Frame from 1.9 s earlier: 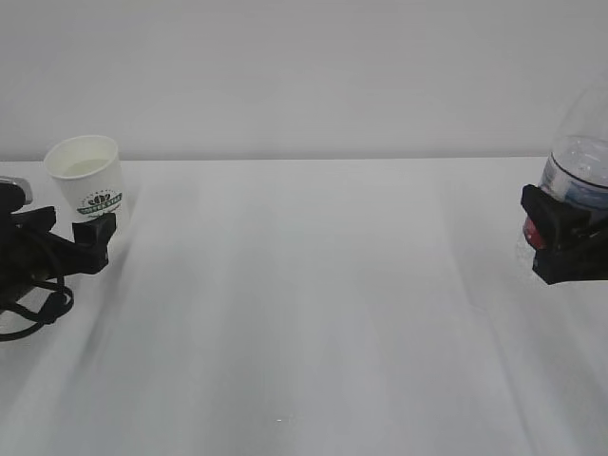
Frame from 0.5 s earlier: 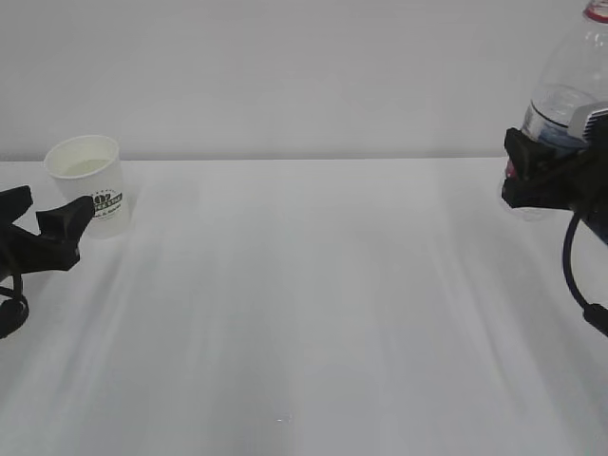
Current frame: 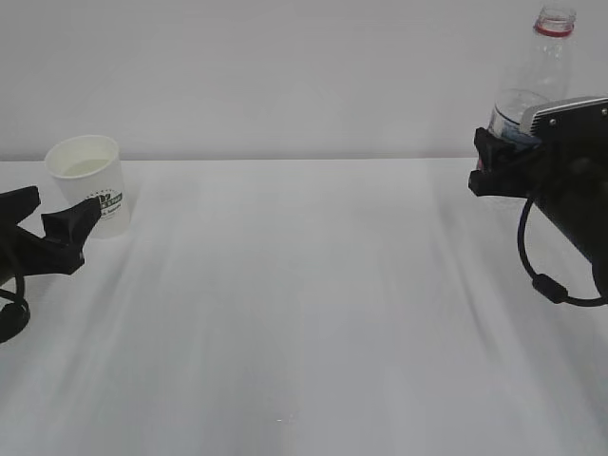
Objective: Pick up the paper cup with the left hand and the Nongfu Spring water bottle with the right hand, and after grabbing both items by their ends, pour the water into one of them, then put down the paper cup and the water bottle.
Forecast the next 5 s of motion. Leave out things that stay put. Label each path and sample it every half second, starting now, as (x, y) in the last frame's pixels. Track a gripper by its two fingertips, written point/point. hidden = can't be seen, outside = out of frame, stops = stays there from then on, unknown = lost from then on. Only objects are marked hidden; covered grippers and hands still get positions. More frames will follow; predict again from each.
clear water bottle with red label: (523, 118) (498, 138) (502, 148) (506, 157) (502, 157) (500, 158) (499, 158) stops
robot's left gripper: (41, 197)/(93, 206) (42, 197)/(93, 206) (42, 197)/(93, 206) (44, 197)/(95, 206) (45, 197)/(94, 206) (45, 197)/(95, 206) (45, 197)/(95, 206) (44, 195)/(94, 205) (26, 159)/(79, 168) outside/(54, 133) outside
robot's right gripper: (484, 140)/(525, 131) (466, 157)/(504, 149) (463, 167)/(499, 159) (467, 160)/(519, 154) (467, 160)/(519, 154) (466, 171)/(517, 164) (474, 169)/(524, 163) (484, 173)/(534, 165) (501, 171)/(554, 161) (525, 169)/(584, 158) (552, 150)/outside

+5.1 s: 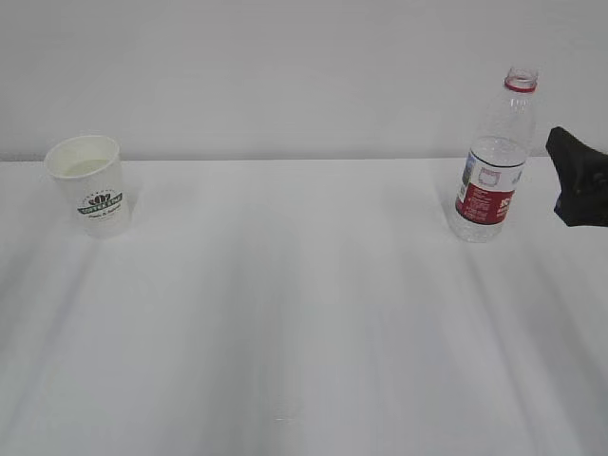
robot's right gripper: (559, 140)/outside (591, 119)/outside outside outside outside outside outside outside stops

